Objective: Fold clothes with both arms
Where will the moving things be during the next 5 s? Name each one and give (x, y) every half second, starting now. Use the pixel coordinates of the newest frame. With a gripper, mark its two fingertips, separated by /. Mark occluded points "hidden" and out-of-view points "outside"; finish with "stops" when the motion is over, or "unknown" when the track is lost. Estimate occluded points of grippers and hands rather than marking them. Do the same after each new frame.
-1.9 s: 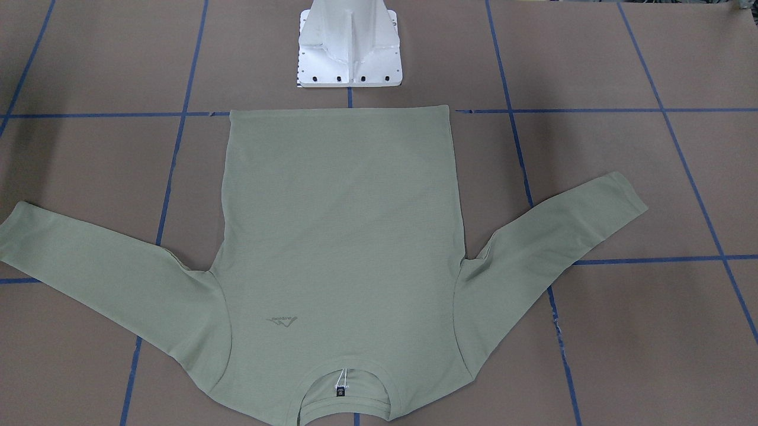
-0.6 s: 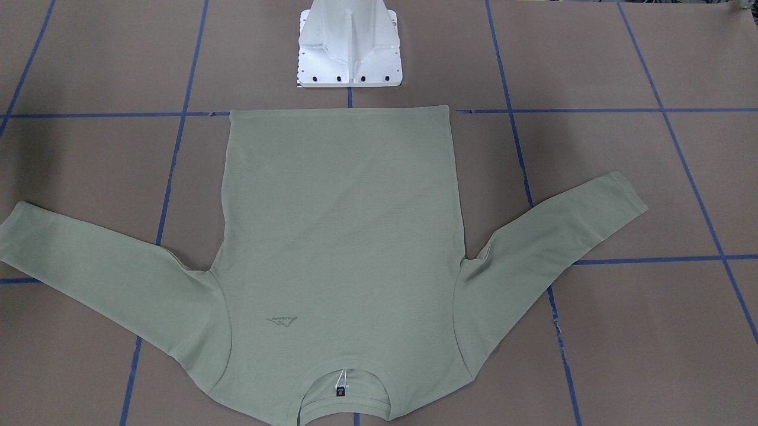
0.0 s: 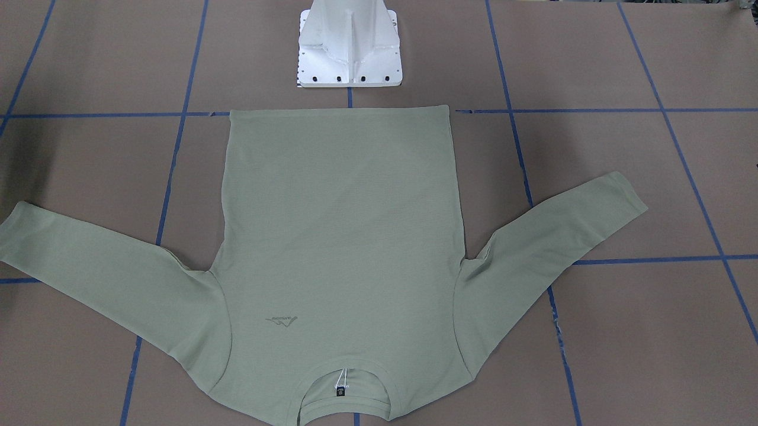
green long-sleeved shirt: (329, 267) (329, 267) (329, 267) (329, 267) (329, 267) (329, 267) (329, 267) (329, 267) (331, 268) (340, 269) (354, 270)
robot's right gripper: outside outside (11, 232)/outside (18, 230)/outside (20, 229)/outside (18, 230)/outside (9, 234)/outside (2, 235)/(0, 236) (4, 235)/(2, 236) (64, 255)/(62, 255) (197, 268)/(195, 269)

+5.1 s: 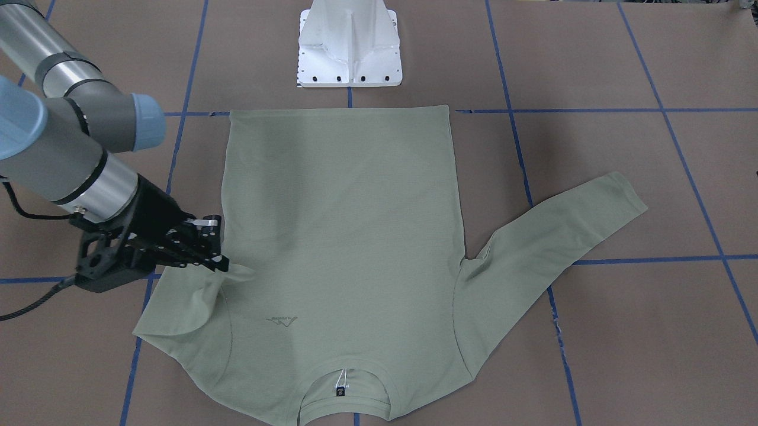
robot's left gripper: outside outside outside outside outside outside outside/(740, 203) (710, 208)/(674, 210) (655, 185)/(624, 193) (633, 181)/(605, 191) (636, 182)/(608, 193)
robot's right gripper: (220, 268)/(218, 269) (355, 257)/(353, 258) (411, 246)/(409, 247) (421, 265)/(419, 266) (460, 253)/(447, 257) (479, 243)/(436, 257) (430, 241)/(381, 252) (320, 232)/(268, 237) (221, 204)/(163, 210) (210, 197)/(152, 204) (208, 196)/(150, 203)

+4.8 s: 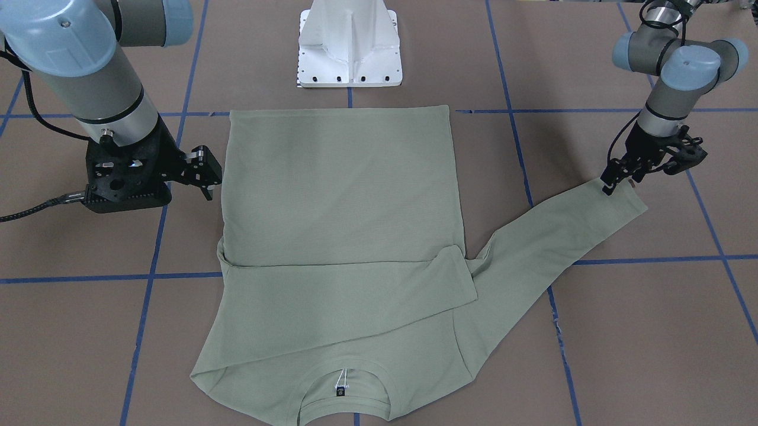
green long-sleeved shirt: (367, 267) (367, 267) (367, 267) (367, 267) (367, 268) (365, 268) (363, 269) (355, 268) (347, 268) stops
robot's left gripper: (634, 182)/(606, 193) (637, 182)/(609, 192) (634, 184)/(611, 193) (624, 189)/(616, 192) (620, 189)/(617, 190) (606, 183)/(605, 183) (569, 200)/(568, 200) (491, 222)/(490, 222) (359, 250)/(358, 251) (280, 239)/(279, 239) (266, 244)/(265, 244)
robot's right gripper: (208, 197)/(150, 203) (207, 195)/(148, 202) (206, 195)/(147, 202) (207, 193)/(148, 200) (204, 194)/(146, 201) (186, 194)/(127, 199) (146, 186)/(89, 187) (86, 173)/(28, 176) (56, 170)/outside stops

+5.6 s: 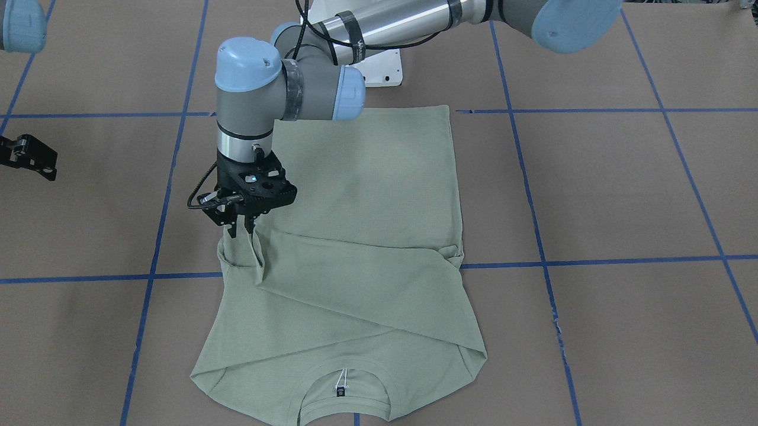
robot's left gripper: (243, 232)/(237, 233) (250, 224)/(202, 230) (294, 214)/(247, 217) (390, 182)/(345, 180) (462, 151)/(421, 147) (469, 142)/(428, 137) (467, 139)/(425, 133) (464, 136)/(422, 129) (463, 134)/(421, 127) stops
robot's right gripper: (52, 176)/outside (59, 177)/(1, 179) (71, 179)/(15, 183) (119, 177)/(69, 181) (193, 149)/(149, 149) (245, 120)/(206, 119) (259, 121)/(222, 121) (256, 124)/(220, 123) (256, 119)/(221, 118) stops

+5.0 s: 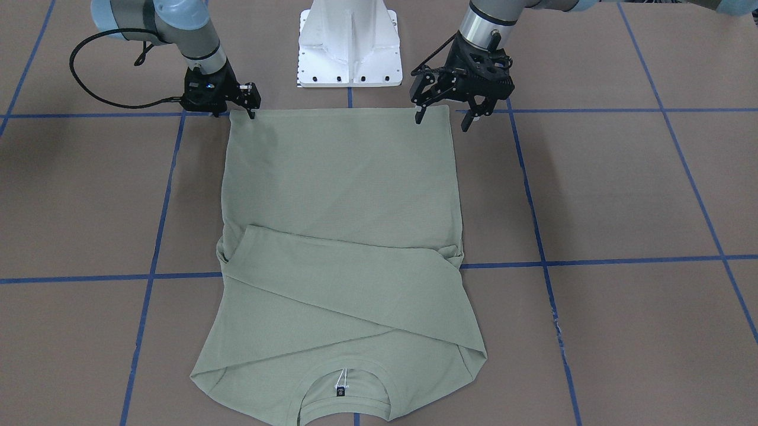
robot's left gripper: (461, 130)/(419, 123) (461, 130)/(419, 123) (461, 130)/(419, 122) (462, 130)/(420, 122) (453, 118)/(415, 116) (449, 95)/(414, 100) (455, 104)/(422, 111) (457, 111)/(423, 116) stops
robot's right gripper: (252, 118)/(220, 116) (250, 118)/(223, 117) (244, 117)/(232, 117) (243, 112)/(241, 111) (249, 105)/(247, 105) (248, 107)/(247, 107) (247, 108)/(245, 109) (245, 110)/(243, 110) stops

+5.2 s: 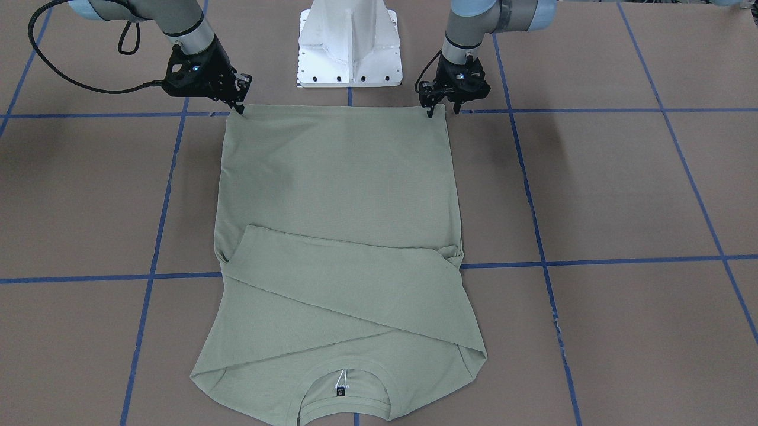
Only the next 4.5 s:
green long-sleeved shirt: (340, 265) (340, 265) (340, 263) (339, 260) (339, 255) (340, 235) (341, 215) (342, 208) (343, 222) (345, 236)
robot's left gripper: (453, 113)/(429, 116) (441, 113)/(428, 115) (433, 113)/(432, 113) (434, 101)/(433, 101) (429, 64)/(428, 64) (421, 16)/(420, 16) (426, 30)/(425, 30) (440, 59)/(439, 59) (452, 105)/(451, 105) (468, 144)/(467, 144)
robot's right gripper: (241, 114)/(239, 114) (240, 115)/(238, 115) (240, 114)/(238, 114) (230, 101)/(228, 101) (227, 71)/(225, 71) (218, 45)/(217, 45) (215, 68)/(213, 68) (219, 101)/(217, 101) (215, 147)/(213, 147) (208, 197)/(206, 197)

